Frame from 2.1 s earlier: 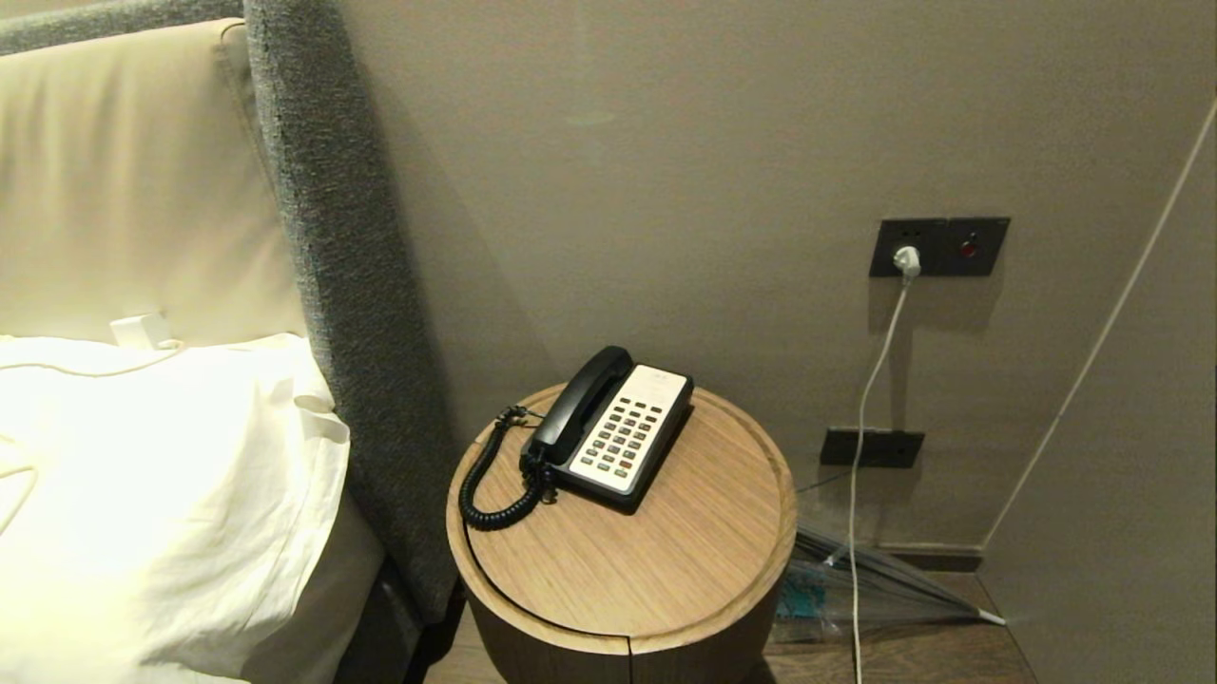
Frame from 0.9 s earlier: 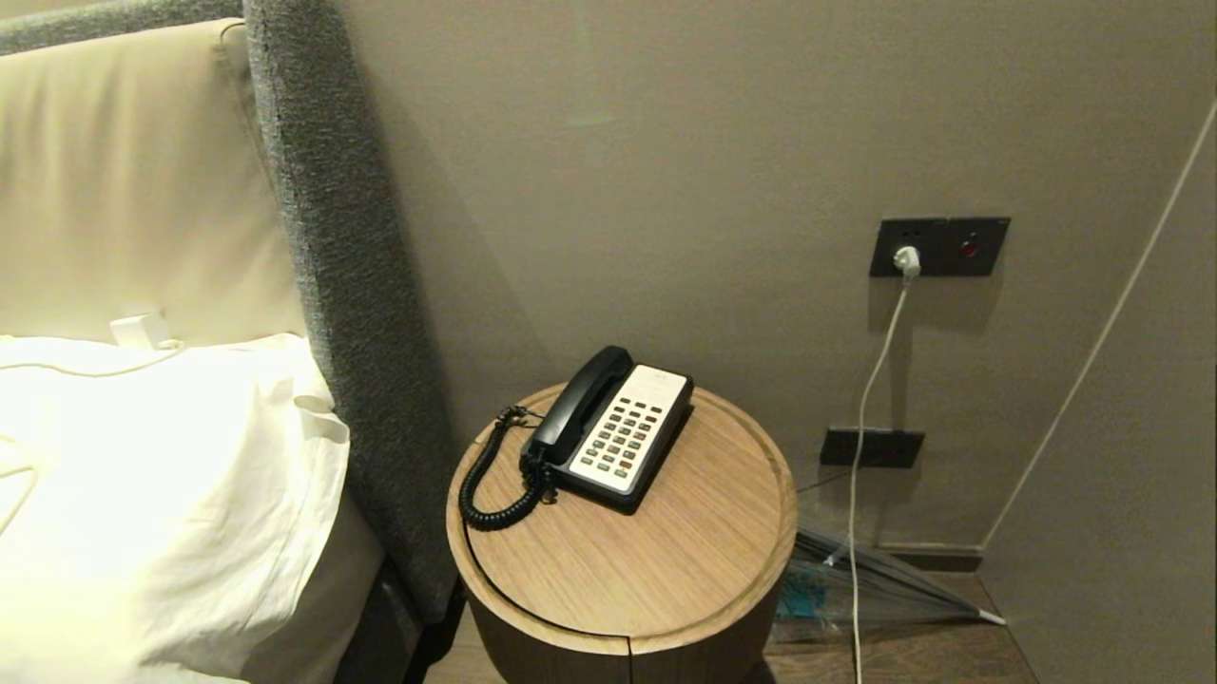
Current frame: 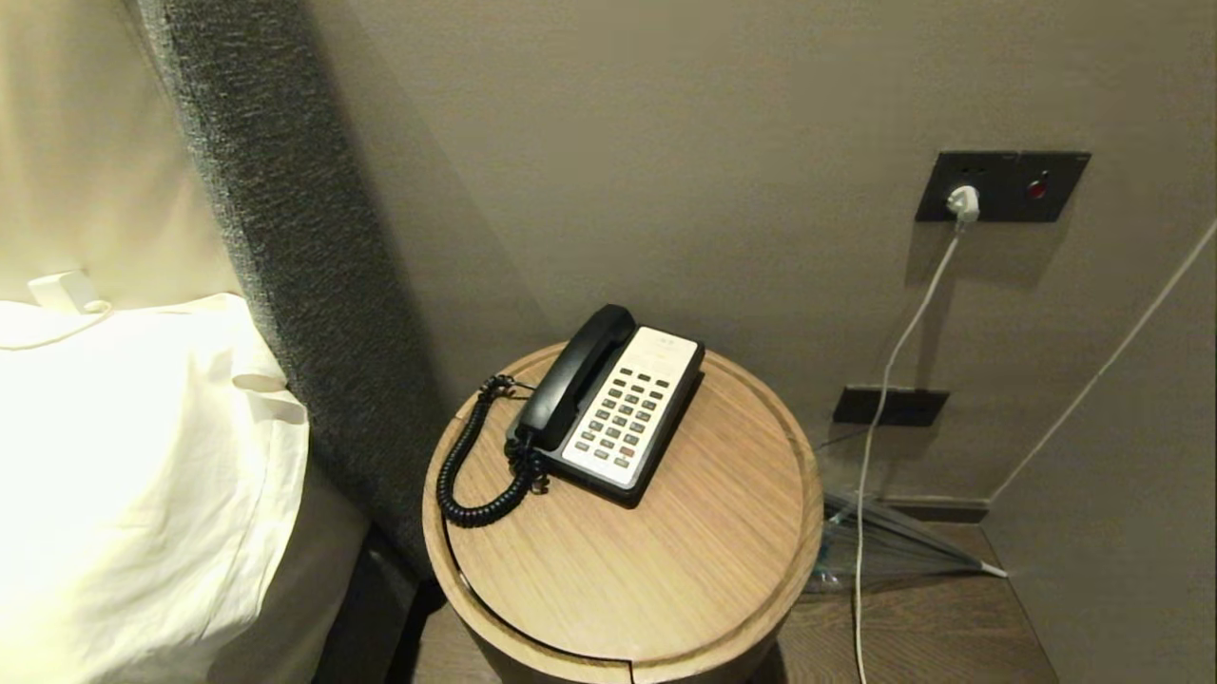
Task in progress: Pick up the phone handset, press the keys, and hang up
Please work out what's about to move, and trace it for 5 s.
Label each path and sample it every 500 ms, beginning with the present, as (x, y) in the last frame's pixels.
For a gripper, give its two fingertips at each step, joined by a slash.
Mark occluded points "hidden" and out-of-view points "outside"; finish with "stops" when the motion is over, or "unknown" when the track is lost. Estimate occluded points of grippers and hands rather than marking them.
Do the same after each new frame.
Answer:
black phone handset: (574, 376) (570, 362) (565, 349) (561, 341) stops
left gripper: outside outside outside outside outside outside (382, 274)/(375, 279) (461, 320)/(448, 324) (519, 358)/(499, 358) (558, 370)/(513, 356) (578, 372)/(517, 349)

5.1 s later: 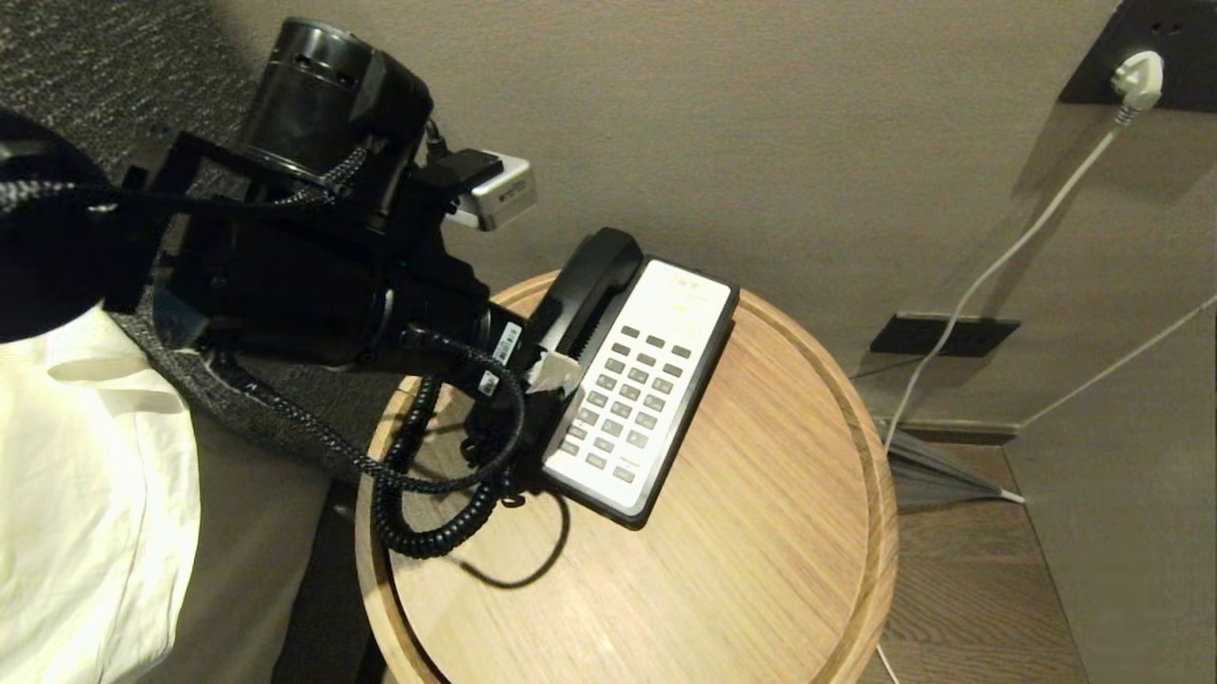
black phone handset: (559, 338) (558, 337) (549, 324) (490, 290) (397, 240) (126, 237) (41, 207) (10, 169) (2, 150) (2, 137) (2, 122)
left gripper: (580, 372)/(517, 348) (568, 361)/(526, 345) (566, 339)/(523, 326) (511, 295)/(464, 292) (423, 236)/(368, 247) (100, 205)/(67, 226) outside outside outside outside outside

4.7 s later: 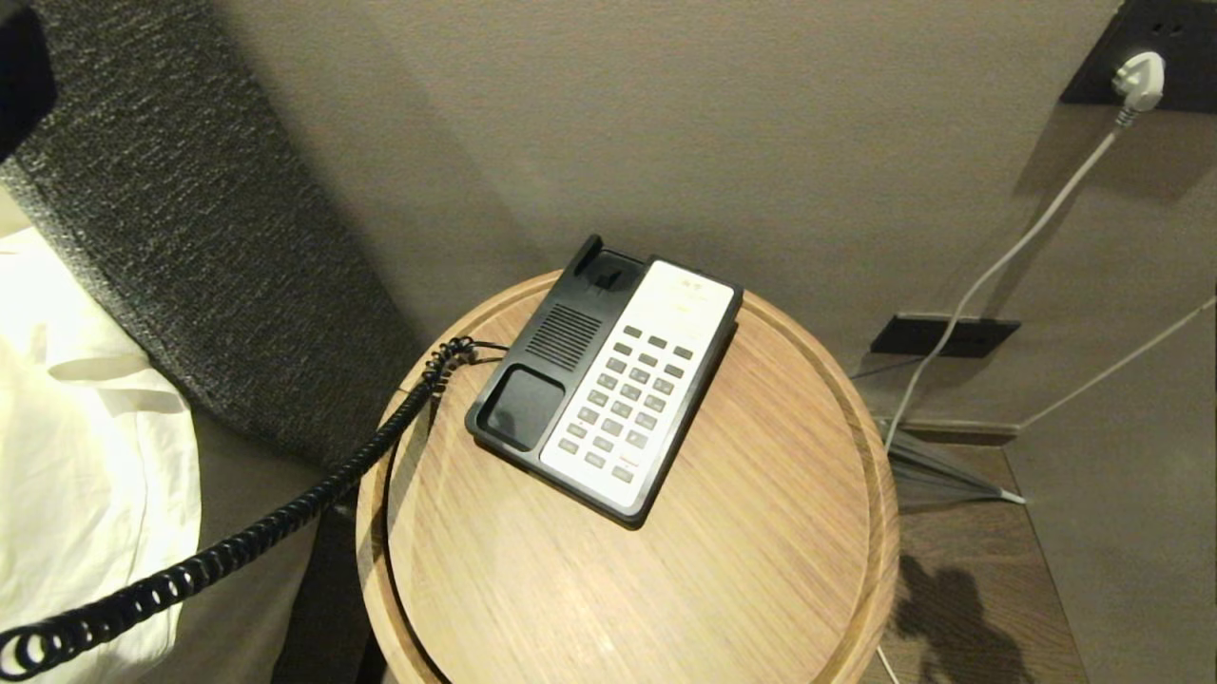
right gripper: outside (850, 232)/(848, 245) (729, 313)/(728, 352) (659, 379)/(661, 394) (654, 387)/(656, 400) (649, 395)/(651, 406) (649, 395)/(651, 406) (650, 394)/(652, 405) (650, 393)/(652, 405) (652, 406)/(654, 417) (667, 396)/(669, 408)

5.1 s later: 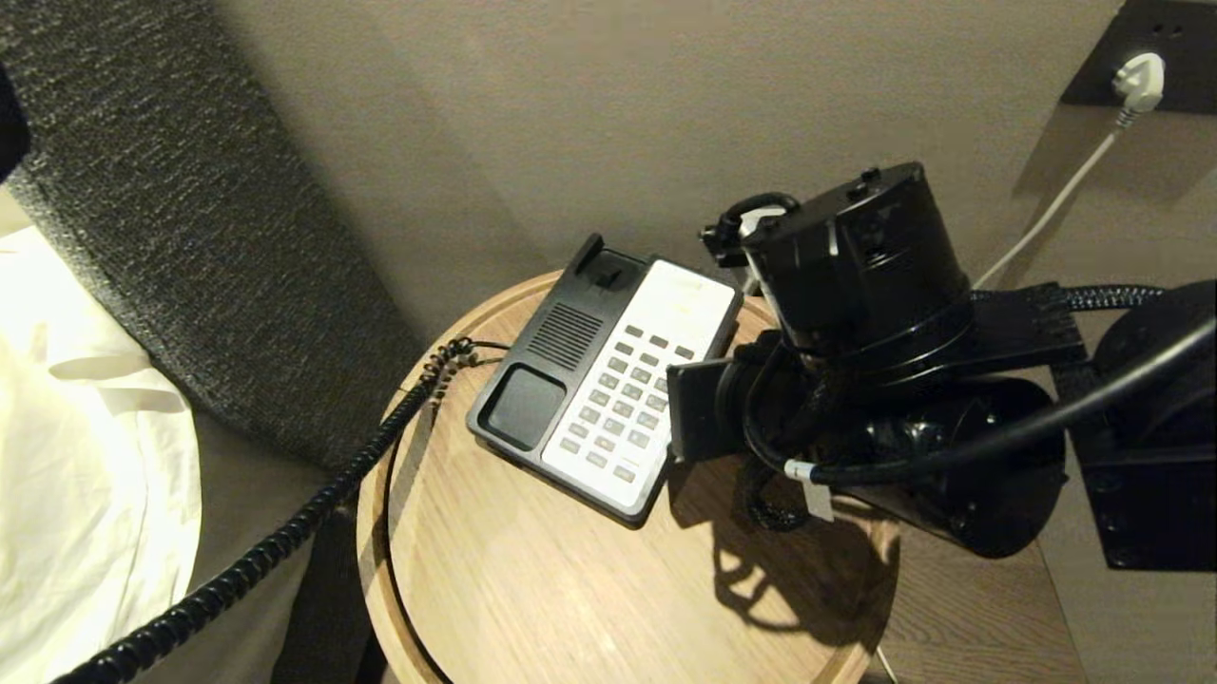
right gripper: (671, 393)/(673, 405) (648, 396)/(650, 407) (635, 407)/(637, 418) (633, 411)/(635, 422) (631, 414)/(633, 425) (631, 410)/(633, 422) (629, 413)/(631, 425) (625, 420)/(627, 431) (625, 425)/(626, 437) stops

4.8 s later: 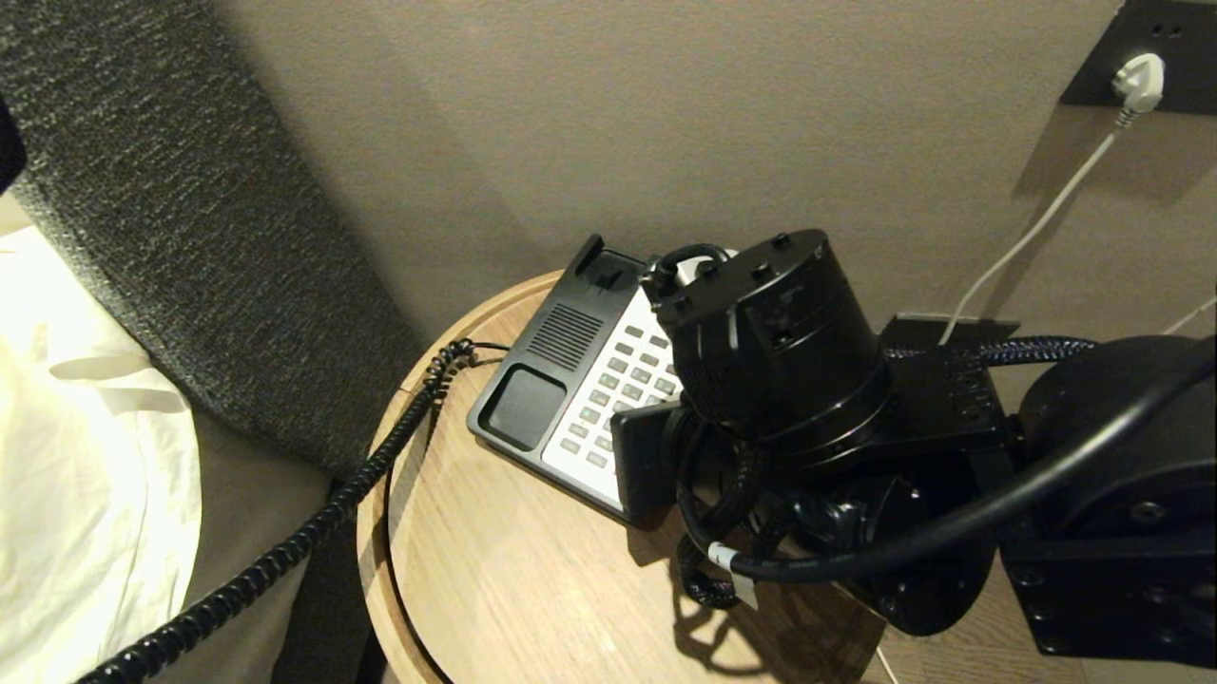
black phone handset: (2, 152) (2, 160) (2, 169) (2, 169) (2, 168) (2, 173) (2, 180) stops
right gripper: (624, 433)/(626, 445) (623, 428)/(625, 439) (614, 435)/(616, 447) (612, 441)/(614, 452) (610, 445)/(612, 457) (608, 450)/(610, 461) (608, 460)/(610, 471) (610, 474)/(612, 486) stops

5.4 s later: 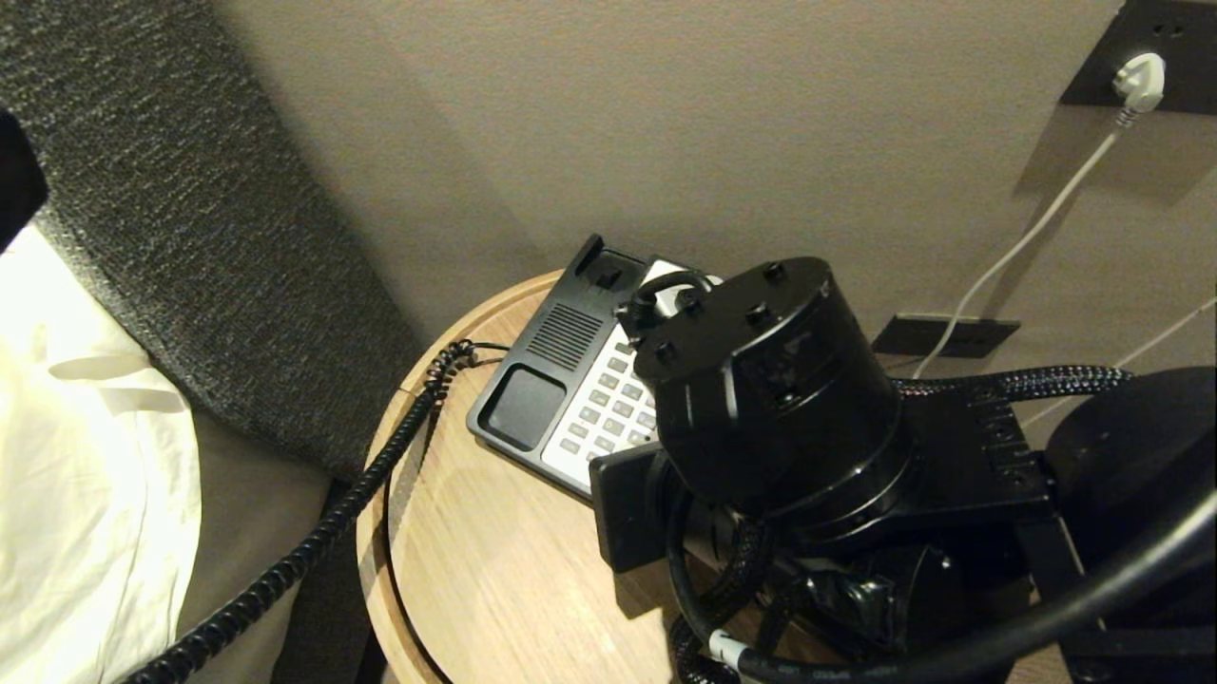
black phone handset: (4, 194) (4, 196) (4, 197) (4, 197) (4, 196) (4, 201) (6, 203) (8, 213) stops
right gripper: (607, 467)/(608, 479) (605, 473)/(607, 484) (603, 478)/(605, 490) (603, 481)/(605, 493) (603, 484)/(605, 496) (601, 484)/(603, 496) (589, 476)/(591, 488) (593, 472)/(595, 483) (601, 477)/(603, 488) (601, 487)/(603, 498) (601, 496)/(603, 507)

